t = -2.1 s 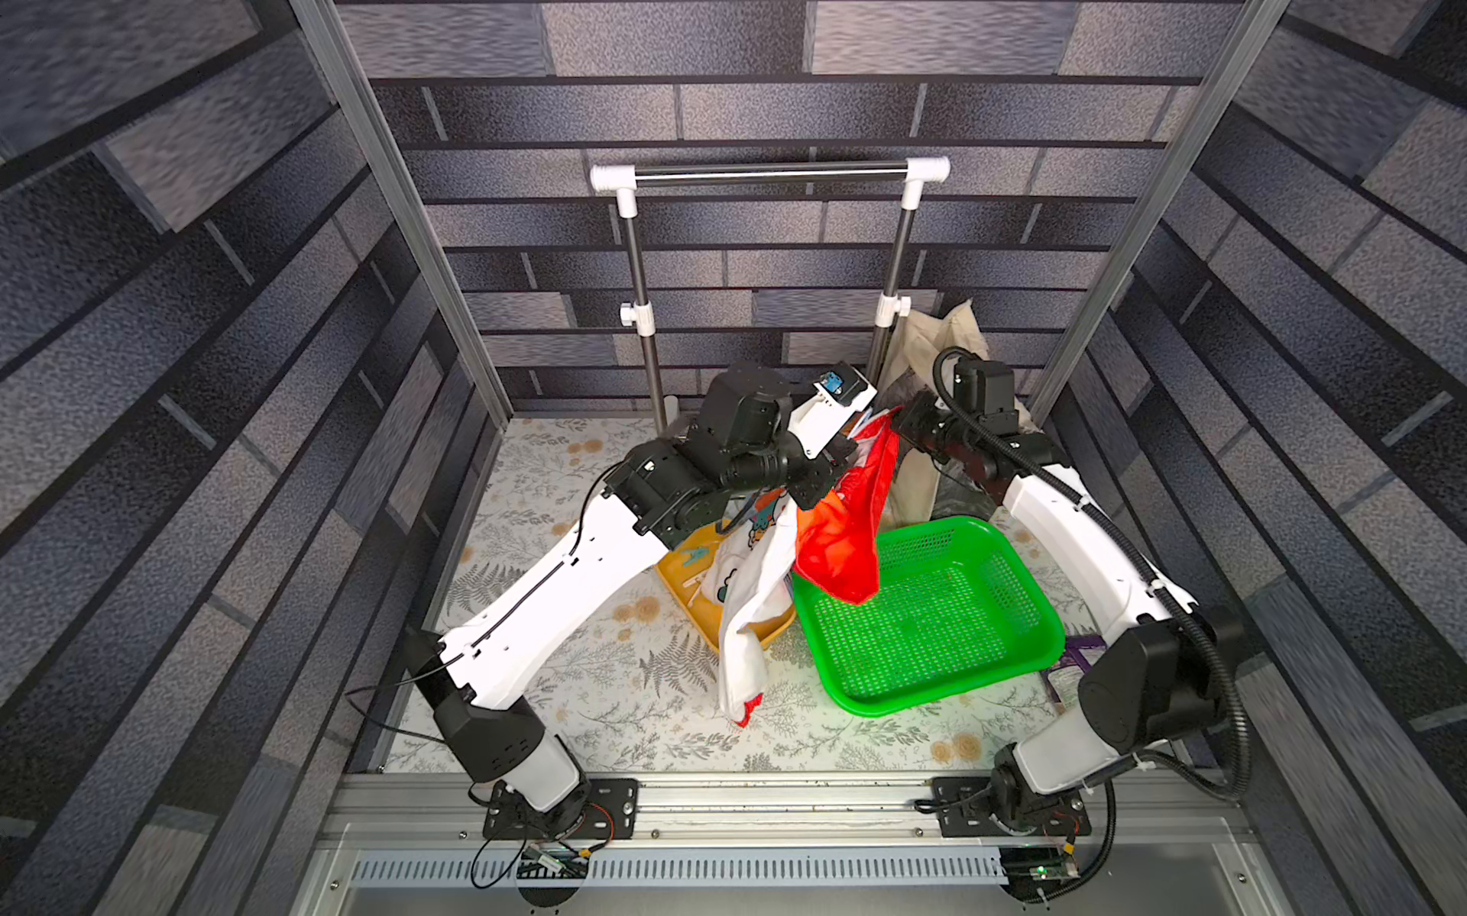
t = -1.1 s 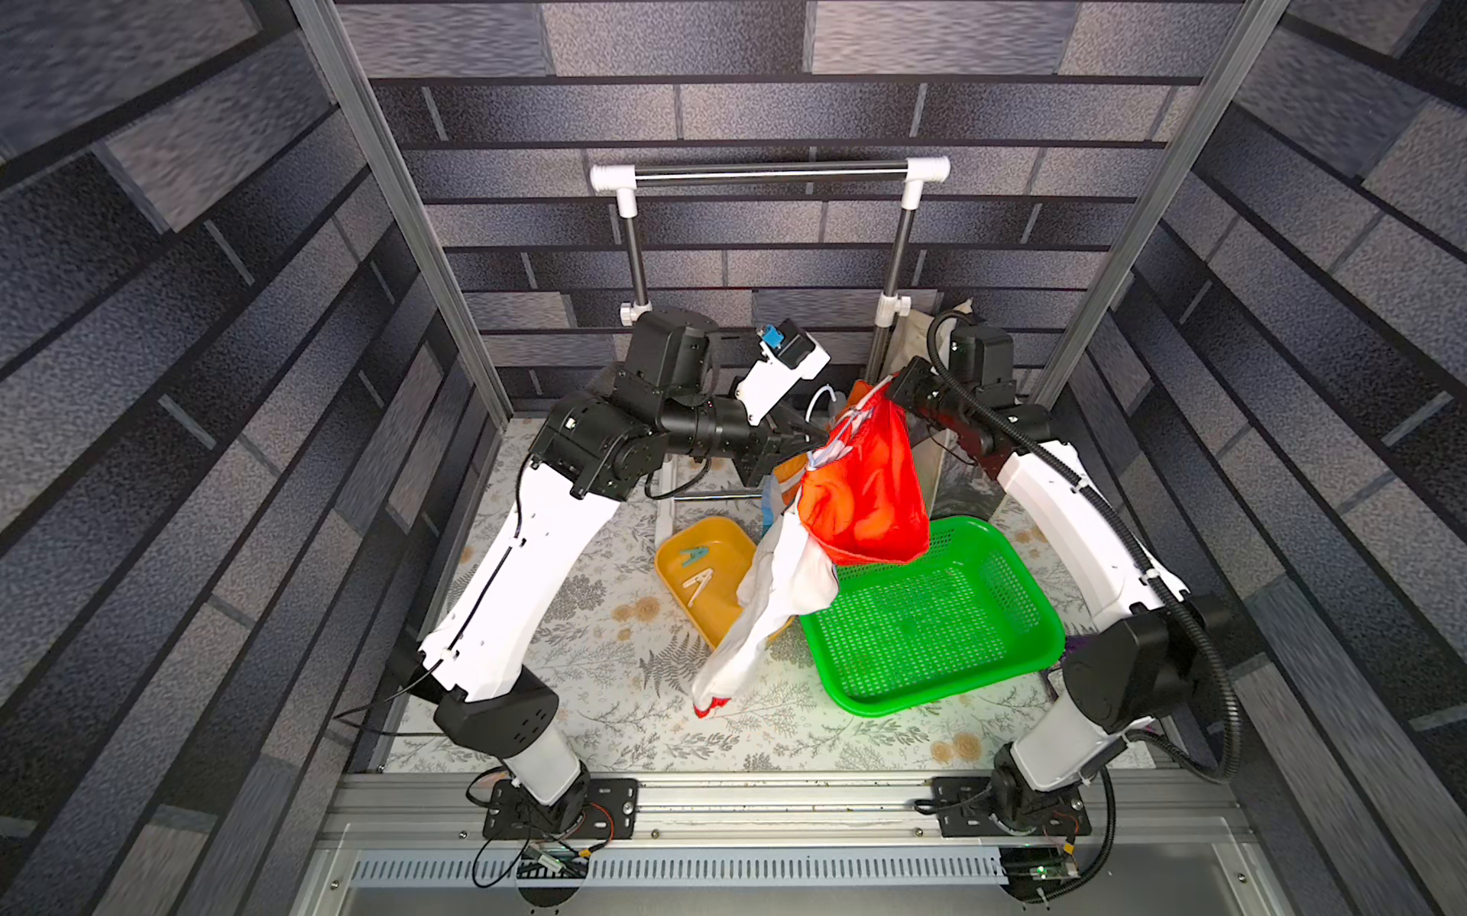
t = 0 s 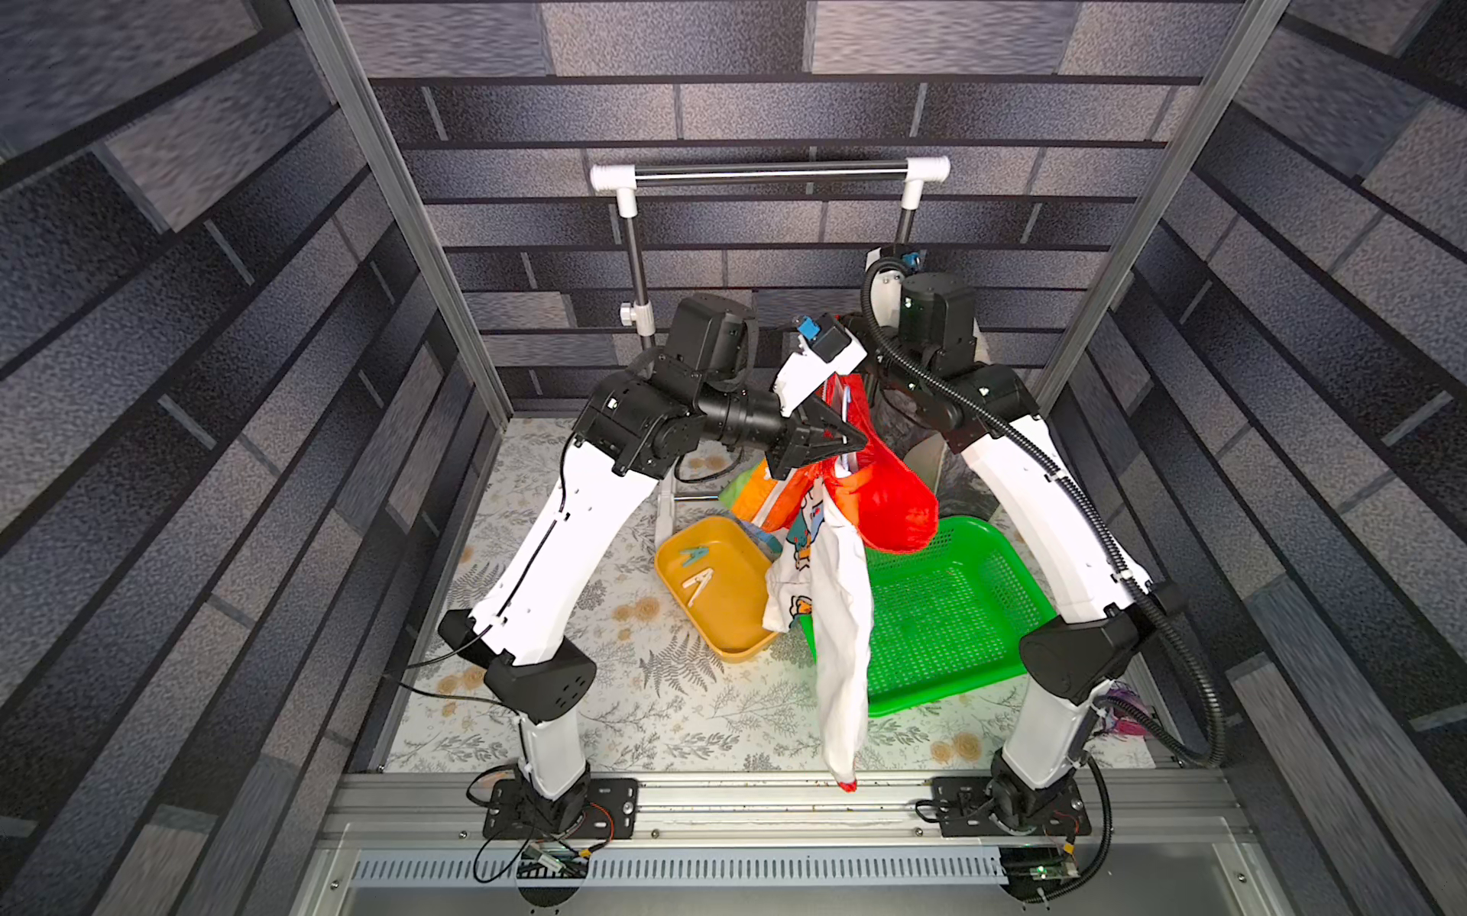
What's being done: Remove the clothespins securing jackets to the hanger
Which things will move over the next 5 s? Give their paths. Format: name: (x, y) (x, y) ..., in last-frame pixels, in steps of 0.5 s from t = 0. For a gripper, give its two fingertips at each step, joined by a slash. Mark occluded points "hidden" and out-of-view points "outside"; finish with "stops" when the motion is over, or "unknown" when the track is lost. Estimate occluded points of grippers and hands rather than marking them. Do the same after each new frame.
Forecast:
orange and white jacket: (839, 531) (834, 529) (782, 527) (834, 527) (899, 573) (889, 590) (894, 599) (920, 583) (935, 547) (911, 553) (904, 562)
light blue wire hanger: (844, 428) (825, 422) (789, 426) (838, 431) (894, 460) (912, 450) (969, 426) (966, 368) (923, 301) (951, 277) (975, 244)
left gripper: (864, 437)/(864, 447) (847, 423)/(847, 432) (768, 419)/(768, 428) (796, 389)/(796, 398) (842, 409)/(841, 418) (862, 404)/(861, 414) (926, 371)/(926, 380) (927, 317)/(928, 326) (880, 267)/(882, 274) (905, 255)/(909, 262) (929, 221)/(934, 229)
right gripper: (850, 366)/(855, 376) (829, 369)/(833, 378) (857, 385)/(860, 396) (988, 422)/(990, 434) (1078, 433)/(1076, 447) (1023, 471)/(1021, 485) (1009, 507)/(1007, 521) (1040, 493)/(1037, 506) (1065, 476)/(1061, 490) (1024, 505)/(1022, 519) (1019, 500)/(1016, 514)

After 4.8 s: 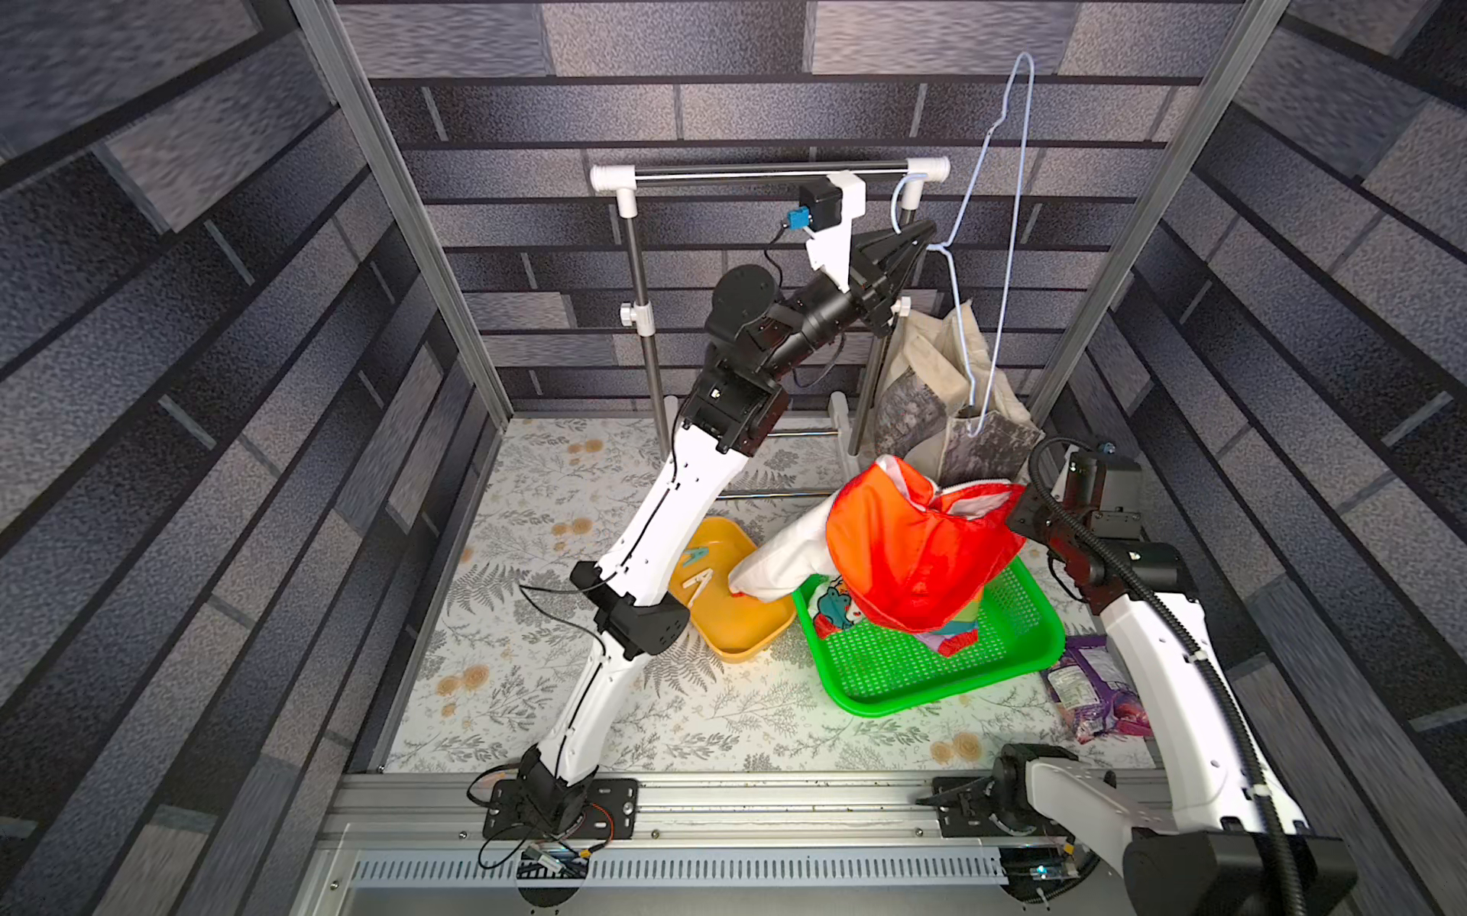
orange and white jacket: (899, 554) (915, 577) (913, 589) (911, 602) (910, 609) (912, 609) (907, 609) (902, 613) (906, 612) (921, 606) (923, 615)
light blue wire hanger: (979, 245) (967, 243) (840, 315) (713, 387) (598, 494) (618, 648) (618, 671) (615, 671) (616, 665) (624, 664) (627, 597)
left gripper: (933, 224)/(938, 231) (921, 215)/(926, 224) (813, 265)/(816, 280) (705, 316)/(706, 335) (627, 346)/(627, 362) (600, 354)/(604, 363) (601, 379)/(606, 388) (661, 544)/(670, 564) (676, 628)/(682, 656) (667, 654)/(670, 671) (660, 582)/(664, 594)
right gripper: (1013, 508)/(1011, 522) (1031, 483)/(1027, 497) (972, 476)/(972, 497) (913, 469)/(918, 497) (802, 501)/(818, 531) (739, 582)/(762, 612) (748, 597)/(762, 614) (757, 583)/(765, 593) (808, 530)/(813, 541) (888, 518)/(889, 531) (899, 558)/(899, 576)

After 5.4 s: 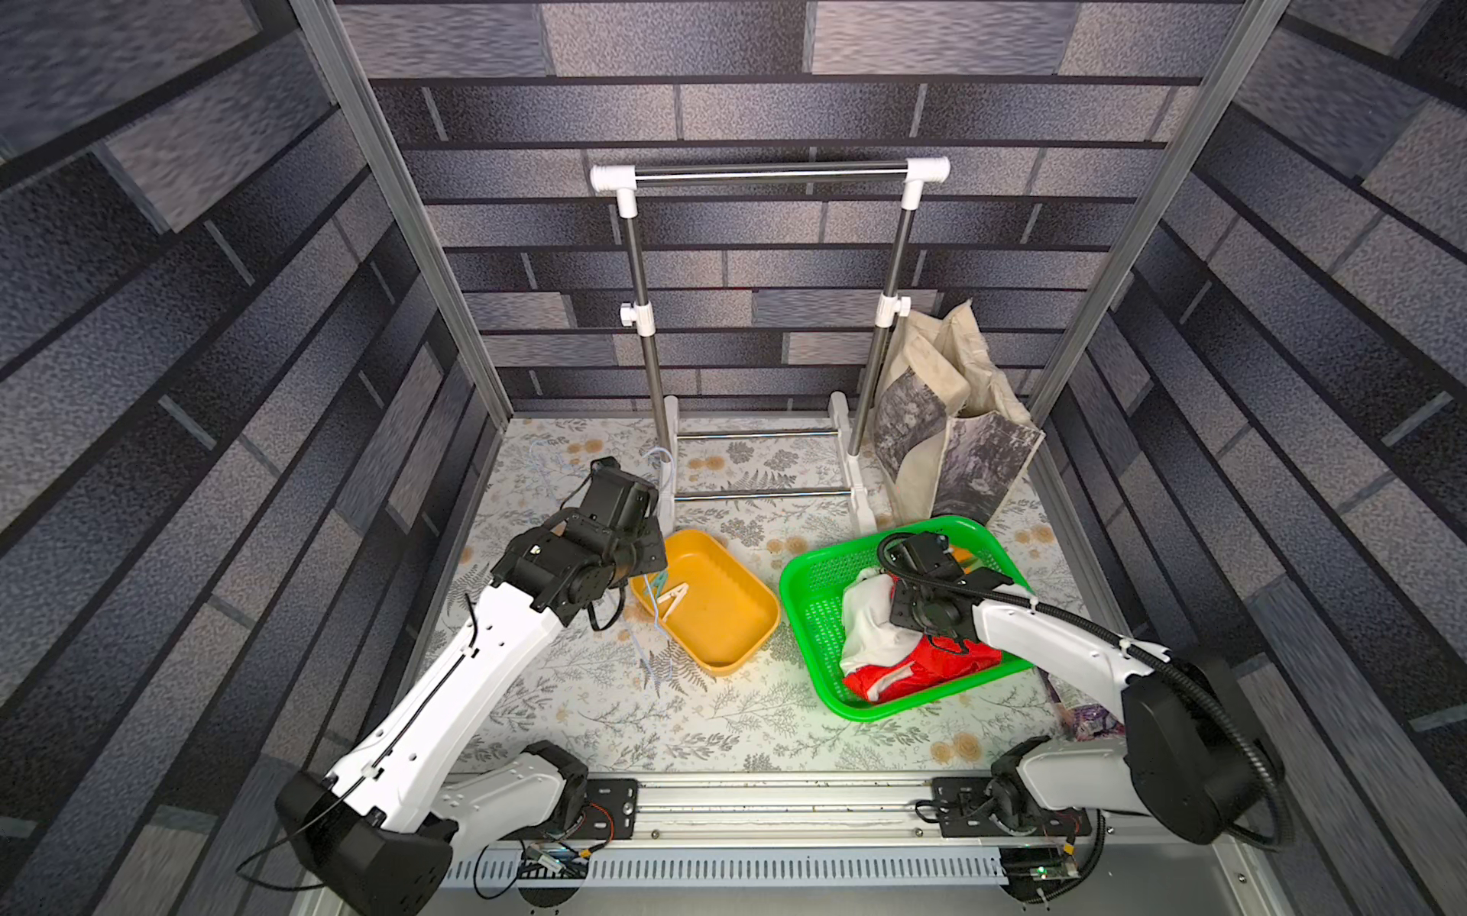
light blue wire hanger: (628, 529) (669, 470) (709, 427) (744, 396) (770, 382) (804, 337) (800, 276) stops
left gripper: (656, 506)/(660, 518) (683, 442)/(688, 451) (722, 396)/(728, 405) (760, 360)/(767, 369) (798, 339)/(805, 348) (739, 356)/(746, 376) (672, 408)/(680, 431) (630, 464)/(644, 489) (578, 514)/(593, 545) (599, 538)/(613, 571) (601, 534)/(612, 570)
right gripper: (892, 598)/(892, 621) (876, 521)/(875, 549) (814, 500)/(822, 523) (788, 483)/(800, 501) (816, 472)/(823, 481) (854, 441)/(860, 447) (834, 377)/(842, 381) (834, 390)/(846, 393) (879, 459)/(899, 463) (972, 551)/(998, 551) (963, 563)/(988, 563)

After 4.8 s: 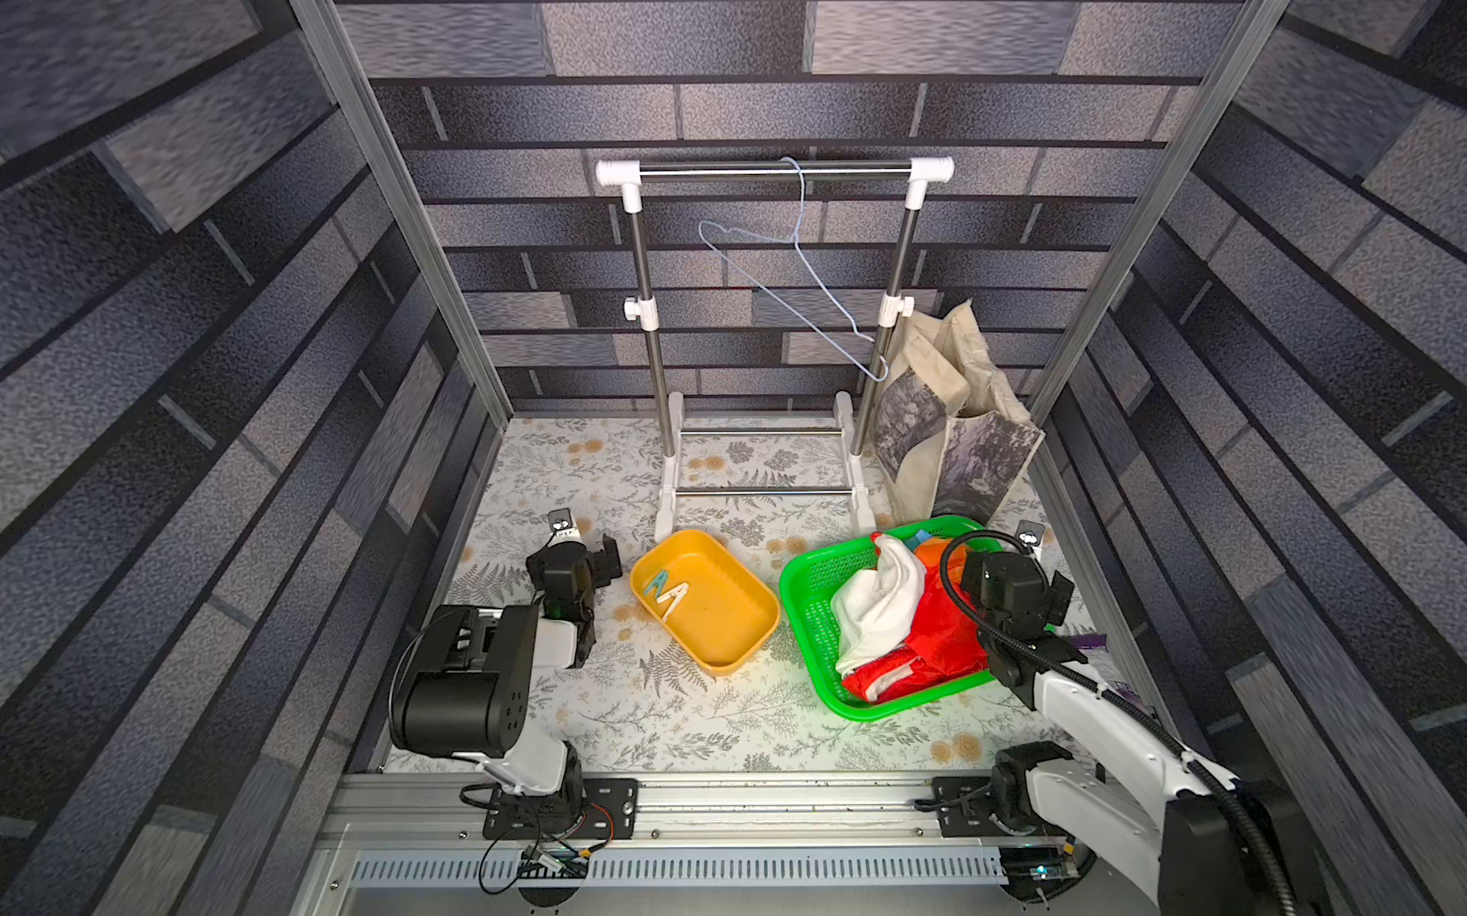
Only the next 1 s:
right gripper: (965, 570)/(993, 570) (953, 553)/(978, 555) (938, 536)/(963, 540)

